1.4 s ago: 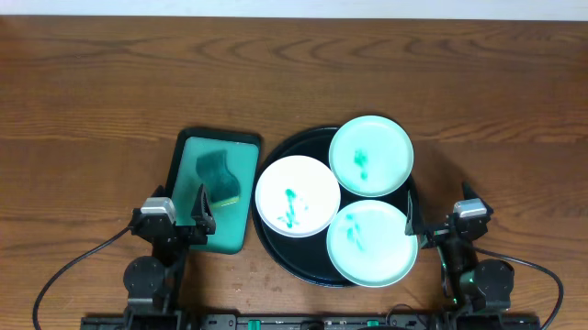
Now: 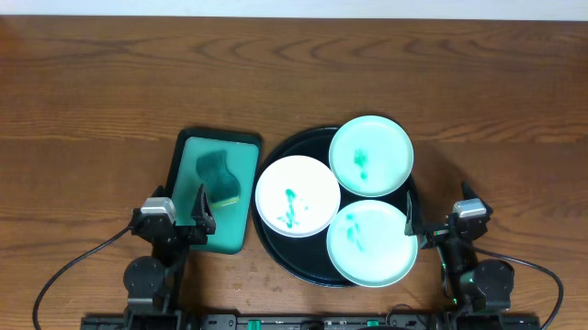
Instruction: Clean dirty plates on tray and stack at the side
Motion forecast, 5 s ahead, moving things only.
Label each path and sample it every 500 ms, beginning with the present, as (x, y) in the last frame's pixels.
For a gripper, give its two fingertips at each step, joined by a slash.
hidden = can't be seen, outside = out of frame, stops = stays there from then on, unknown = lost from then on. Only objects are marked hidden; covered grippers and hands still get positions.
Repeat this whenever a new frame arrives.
robot's left gripper: (162, 189)/(200, 187) (157, 190)/(196, 186) (158, 190)/(196, 187) (170, 186)/(208, 181) (172, 180)/(210, 169) (173, 188)/(212, 177) stops
robot's right gripper: (411, 192)/(461, 184) (411, 192)/(461, 184) (411, 192)/(461, 184) (411, 192)/(460, 183) (411, 192)/(460, 183) (411, 192)/(460, 183) (394, 198)/(437, 186) (396, 161)/(439, 147) (339, 180)/(377, 166) (306, 181)/(345, 169) (323, 186)/(345, 187)

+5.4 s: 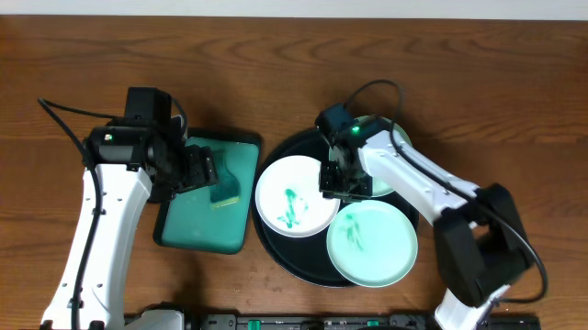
green and yellow sponge: (218, 179) (218, 179) (218, 179) (218, 179) (218, 179) (222, 179) (226, 180) (209, 157) (191, 134) (154, 115) (156, 115)
robot's left gripper: (173, 186)/(212, 175) (173, 186)/(212, 175) (176, 183)/(209, 173) (187, 172)/(206, 166) (200, 177)/(220, 169) (217, 178)/(234, 172) (213, 179)/(228, 174) (219, 179)/(221, 178) (189, 148)/(192, 147) (160, 138)/(163, 138) (160, 138)/(163, 138)

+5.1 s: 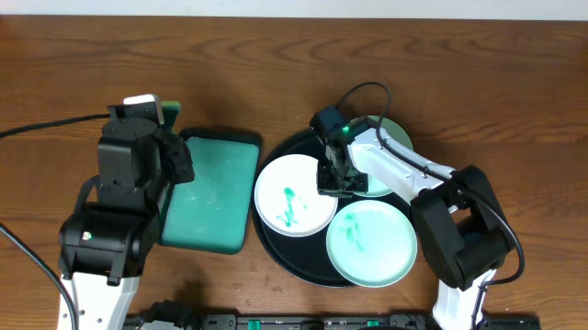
green and yellow sponge: (156, 115) (158, 115) (164, 126) (206, 149) (248, 172) (276, 186) (281, 187) (287, 187) (280, 192) (291, 197) (298, 188)
robot's left gripper: (160, 138)/(163, 137) (161, 137)/(164, 137) (167, 151)/(169, 150) (206, 199)/(208, 198) (220, 189)/(222, 188) (281, 196)/(283, 195) (300, 195)/(302, 195) (297, 193)/(298, 192) (257, 192)/(259, 192) (300, 208)/(302, 208) (302, 183)/(304, 182)

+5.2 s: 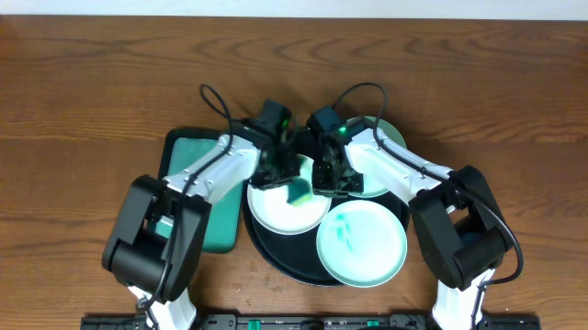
green and yellow sponge: (296, 181) (268, 183) (233, 180) (197, 174) (200, 181) stops
white plate: (289, 193) (289, 193) (289, 193) (289, 193) (289, 193) (290, 191) (295, 179) (313, 155) (329, 129) (328, 136) (328, 143)
robot's left gripper: (288, 179)/(290, 179) (256, 186)/(258, 186) (215, 167)/(217, 167) (189, 174)/(191, 174) (183, 188)/(208, 179) (155, 185)/(194, 169) (147, 193)/(187, 176) stops
robot's right gripper: (330, 196)/(330, 196) (330, 196)/(330, 196) (330, 195)/(330, 195) (330, 195)/(330, 195) (330, 195)/(330, 195) (330, 194)/(330, 194) (339, 182)/(339, 182) (360, 157)/(360, 157) (365, 129)/(365, 129) (356, 133)/(356, 133) (347, 134)/(347, 134)

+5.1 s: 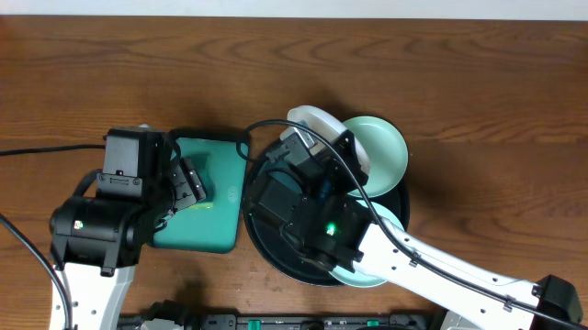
white plate: (328, 145) (332, 143) (299, 153) (420, 104) (473, 140) (478, 158) stops
mint green plate: (366, 157) (366, 157) (366, 157) (366, 157) (366, 157) (366, 157) (366, 157) (366, 157) (364, 153) (351, 142) (327, 157)
robot's right gripper: (349, 133)/(349, 133) (352, 132)/(352, 132) (339, 137)/(339, 137) (460, 119)/(460, 119) (512, 176)/(512, 176) (494, 176)/(507, 201) (474, 113)/(509, 140) (407, 147)/(431, 158) (391, 143)/(410, 150) (393, 143)/(393, 143) (359, 160)/(359, 160)

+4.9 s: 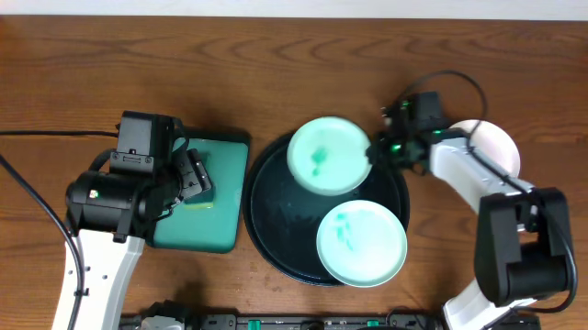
green and yellow sponge: (199, 181) (199, 181) (199, 181) (200, 180) (201, 180) (197, 122) (172, 115) (174, 115) (175, 115) hidden (246, 159)
mint green plate: (329, 156) (319, 163) (311, 169) stops
robot's left gripper: (155, 186)/(195, 170) (165, 181)/(197, 170) (184, 178)/(204, 173) (189, 179)/(204, 175) (198, 178)/(200, 177) (192, 140)/(195, 140) (167, 138)/(169, 138) (167, 138)/(170, 137) (171, 138)/(174, 137) (201, 157)/(204, 157) (268, 154)/(270, 154)
robot's right gripper: (367, 153)/(367, 153) (349, 162)/(349, 162) stops

